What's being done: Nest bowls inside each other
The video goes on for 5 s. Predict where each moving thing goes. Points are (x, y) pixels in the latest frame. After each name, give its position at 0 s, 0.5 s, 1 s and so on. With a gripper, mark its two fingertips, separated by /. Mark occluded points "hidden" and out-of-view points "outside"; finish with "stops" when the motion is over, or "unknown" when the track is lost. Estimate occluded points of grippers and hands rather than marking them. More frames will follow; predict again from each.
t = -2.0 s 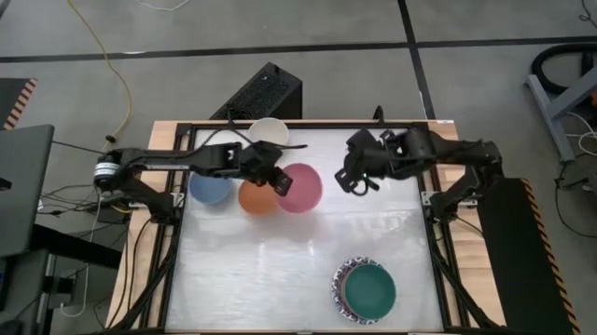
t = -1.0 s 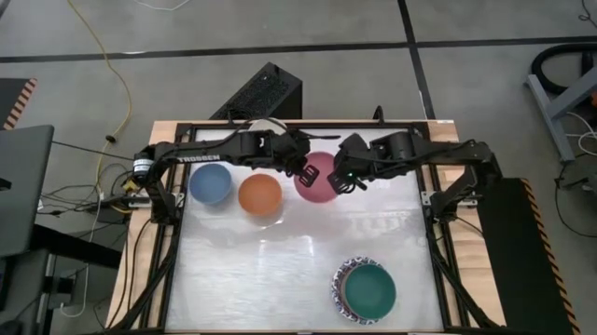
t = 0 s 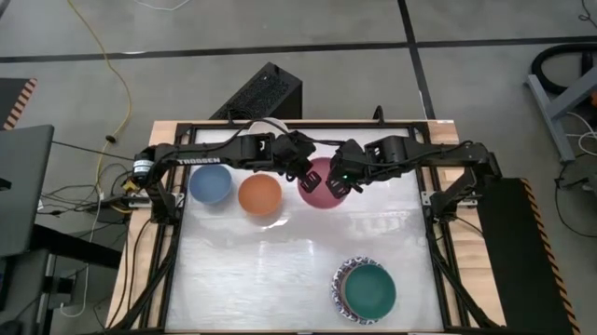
pink bowl: (323, 183) (328, 183) (331, 189) (334, 190) (348, 202) (361, 223) (372, 247) (376, 275) (379, 287) (378, 287) (375, 288)
robot's left gripper: (313, 165)/(313, 165) (314, 168)/(314, 168) (315, 169)/(319, 179) (307, 157)/(311, 168) (294, 147)/(297, 159) (287, 149)/(290, 160) (289, 158)/(290, 169) (266, 144)/(264, 158) (252, 151)/(250, 163) stops
robot's right gripper: (343, 174)/(350, 169) (346, 173)/(347, 172) (346, 174)/(346, 174) (346, 175)/(346, 175) (376, 164)/(376, 164) (396, 196)/(396, 196) (375, 230)/(375, 230) (374, 255)/(374, 254) (381, 266)/(381, 265) stops

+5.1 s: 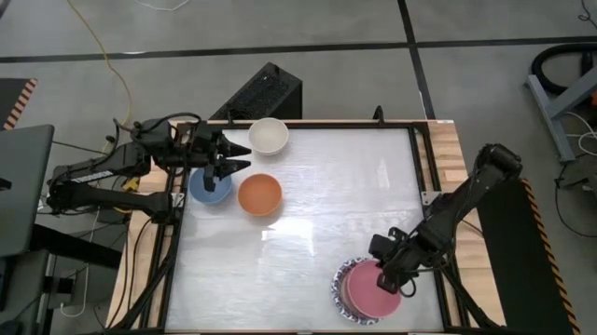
robot's left gripper: (251, 152)/(250, 162) (251, 148)/(251, 159) (251, 148)/(251, 159) (248, 154)/(250, 164) (241, 160)/(247, 169) (225, 164)/(234, 170) (225, 161)/(231, 170) (225, 161)/(230, 171) (221, 157)/(225, 167) (224, 161)/(225, 171) (225, 168)/(225, 174)
robot's right gripper: (377, 269)/(378, 269) (373, 268)/(373, 268) (372, 272)/(373, 266) (369, 277)/(371, 265) (370, 271)/(372, 259) (367, 267)/(370, 255) (365, 265)/(368, 254) (363, 273)/(364, 261) (361, 266)/(363, 253) stops

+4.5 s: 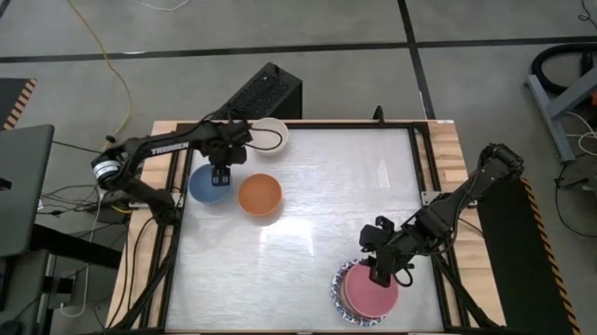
blue bowl: (211, 184) (215, 187) (219, 191) (225, 191) (230, 191) (241, 189) (255, 190) (267, 195) (278, 202) (288, 208) (288, 209)
orange bowl: (260, 195) (264, 195) (269, 195) (272, 195) stops
robot's left gripper: (224, 161)/(225, 171) (225, 168)/(225, 174) (219, 175)/(220, 175) (219, 177)/(219, 177) (218, 182)/(218, 182) (228, 181)/(228, 181) (242, 178)/(242, 178) (264, 183)/(264, 183) (280, 189)/(280, 189) (284, 192)/(284, 192) (284, 193)/(284, 193)
robot's right gripper: (361, 266)/(363, 253) (360, 264)/(362, 252) (359, 263)/(361, 251) (354, 245)/(360, 234) (344, 211)/(353, 206) (318, 189)/(326, 186) (316, 189)/(322, 186) (319, 207)/(318, 195) (324, 216)/(321, 203) (321, 227)/(316, 216) (313, 230)/(306, 221)

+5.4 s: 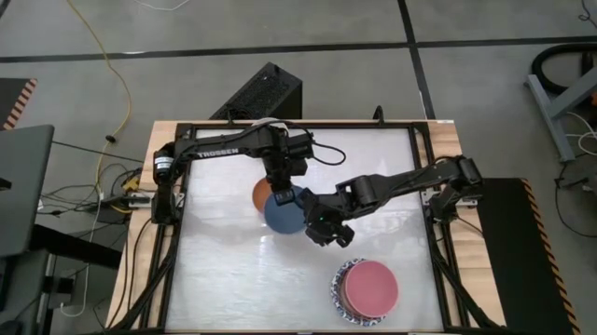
blue bowl: (288, 209) (288, 211) (291, 211) (296, 208) (299, 205) (318, 185) (354, 174) (366, 191) (357, 224) (366, 246) (377, 262)
robot's left gripper: (284, 193)/(284, 193) (284, 194)/(284, 194) (283, 194)/(283, 195) (284, 191)/(283, 202) (281, 180)/(280, 192) (268, 162)/(268, 175) (247, 142)/(249, 156) (247, 139)/(249, 153) (250, 136)/(251, 151) stops
robot's right gripper: (313, 229)/(305, 222) (310, 224)/(307, 221) (312, 224)/(312, 224) (313, 225)/(312, 225) (314, 224)/(314, 223) (323, 207)/(323, 207) (359, 190)/(359, 190) (364, 218)/(364, 217) (358, 258)/(358, 257) (372, 272)/(371, 272) (378, 294)/(378, 294)

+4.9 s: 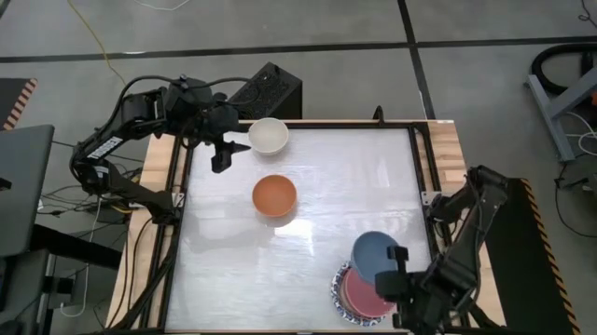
blue bowl: (378, 259) (375, 270) (372, 276) (377, 283) stops
robot's right gripper: (377, 288)/(377, 287) (376, 300)/(376, 299) (375, 310)/(375, 310) (381, 313)/(380, 313) (377, 318)/(377, 317) (378, 313)/(378, 312) (376, 311)/(376, 310) (375, 310)/(375, 309) (375, 312)/(375, 309) (375, 315)/(374, 306) (377, 316)/(375, 303)

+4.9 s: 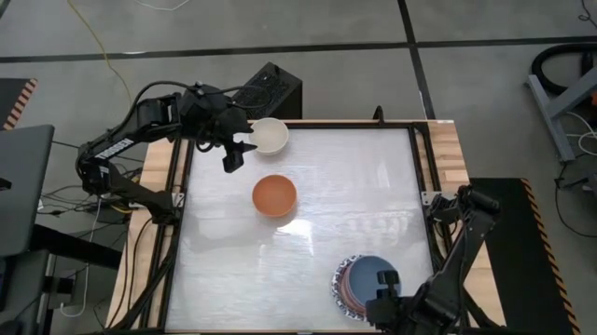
robot's left gripper: (254, 132)/(257, 147) (254, 132)/(257, 147) (254, 132)/(257, 147) (254, 132)/(257, 147) (260, 142)/(261, 156) (259, 167)/(262, 178) (254, 175)/(261, 182) (254, 158)/(263, 166) (256, 140)/(261, 151) (258, 147)/(261, 158) (258, 147)/(259, 151)
robot's right gripper: (376, 318)/(374, 305) (379, 303)/(379, 298) (378, 299)/(378, 299) (377, 293)/(377, 293) (370, 281)/(370, 281) (363, 240)/(363, 240) (354, 200)/(354, 199) (349, 183)/(353, 178) stops

